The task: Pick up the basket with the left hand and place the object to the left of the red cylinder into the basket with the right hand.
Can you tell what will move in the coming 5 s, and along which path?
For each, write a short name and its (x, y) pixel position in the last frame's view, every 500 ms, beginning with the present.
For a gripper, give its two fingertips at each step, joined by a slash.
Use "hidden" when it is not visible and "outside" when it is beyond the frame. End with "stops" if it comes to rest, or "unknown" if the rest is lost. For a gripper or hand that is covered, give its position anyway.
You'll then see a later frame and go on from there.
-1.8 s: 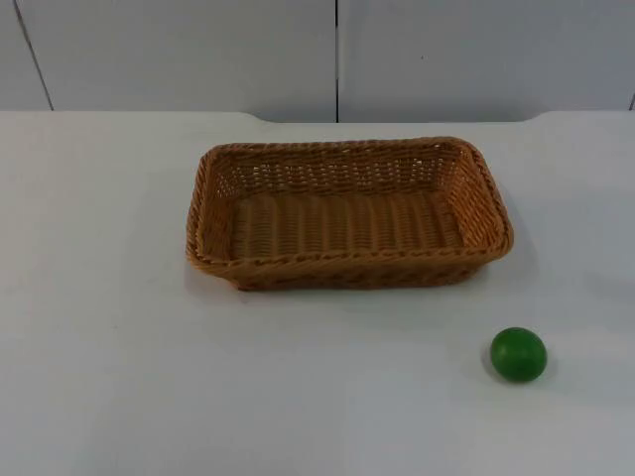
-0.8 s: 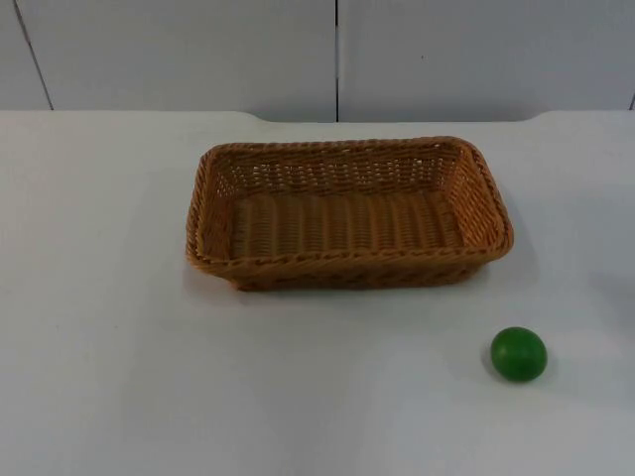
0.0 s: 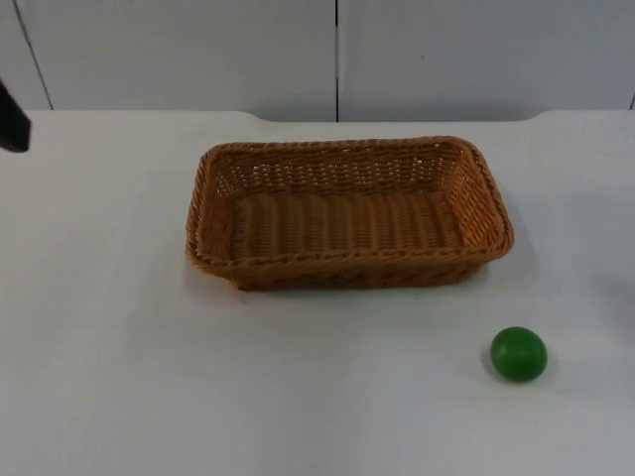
brown wicker basket: (349, 213) (349, 213) (349, 213) (356, 213) (335, 211) (222, 179) (197, 193) (198, 221) (198, 249) stops
robot's left gripper: outside/(5, 138) (101, 132)/(183, 119) (176, 200)/(248, 191) (216, 223)/(246, 219) (212, 213)/(222, 210) (64, 145)/(76, 141) (20, 261)/(32, 256) stops
robot's right gripper: outside outside outside outside outside outside outside outside (550, 366)/(619, 310) (491, 372)/(543, 332) (546, 281)/(582, 256)

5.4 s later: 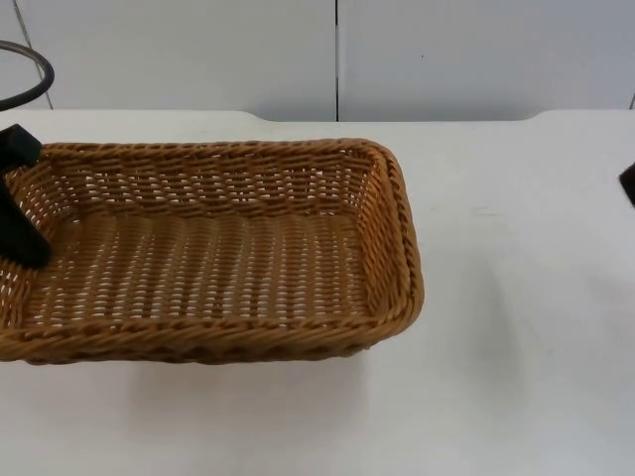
brown wicker basket: (198, 251) (198, 251) (198, 251) (197, 255) (195, 255) (222, 257) (282, 274) (305, 287) stops
green ball: hidden (529, 138) (345, 219) (346, 278) (343, 301) (367, 307) (417, 316) (431, 313) (427, 295) stops
robot's left gripper: (22, 260)/(33, 255) (22, 260)/(33, 255) (22, 260)/(33, 255) (20, 261)/(31, 255) (20, 261)/(31, 256) (35, 246)/(47, 241) (158, 283)/(168, 280) (144, 298)/(208, 274) (30, 143)/(112, 120) outside outside
robot's right gripper: outside (507, 146)/(547, 120) (319, 229)/(355, 199) (321, 81)/(383, 44) outside outside outside outside outside outside outside

